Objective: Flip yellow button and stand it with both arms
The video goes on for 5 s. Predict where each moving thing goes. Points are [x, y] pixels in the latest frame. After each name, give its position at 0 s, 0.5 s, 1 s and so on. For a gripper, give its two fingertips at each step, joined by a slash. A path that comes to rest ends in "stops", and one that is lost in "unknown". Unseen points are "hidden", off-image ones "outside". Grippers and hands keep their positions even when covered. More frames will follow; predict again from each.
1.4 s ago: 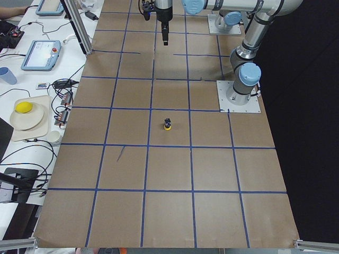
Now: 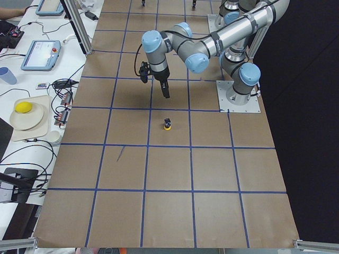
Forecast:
robot's left gripper: [169, 98]/[166, 85] [167, 122]/[163, 109] [166, 127]/[162, 114] [167, 130]/[164, 117] [168, 128]/[164, 116] [168, 129]/[164, 117] [168, 128]/[164, 117] [167, 125]/[165, 119] [167, 110]/[165, 104] [163, 76]/[162, 70] [163, 41]/[162, 34]

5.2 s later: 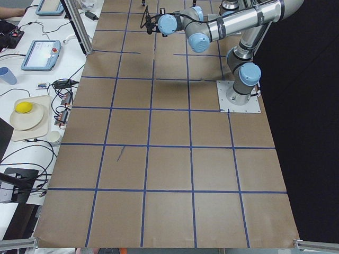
robot's left gripper: [162, 27]/[162, 19] outside outside outside outside outside outside outside stops

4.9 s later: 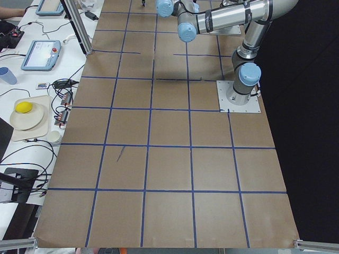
robot's left gripper: outside outside outside outside outside outside outside [155, 8]/outside [150, 25]/[147, 8] [151, 46]/[147, 33] [158, 47]/[157, 36]
robot's right gripper: outside outside outside outside outside outside outside [171, 1]/outside [167, 5]/[170, 2] [164, 1]/outside [165, 2]/outside

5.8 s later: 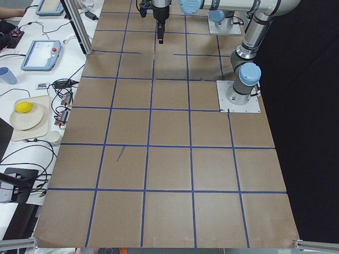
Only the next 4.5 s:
robot's right gripper: [167, 1]/outside [167, 3]/[169, 0] [166, 2]/outside outside outside outside outside outside outside outside

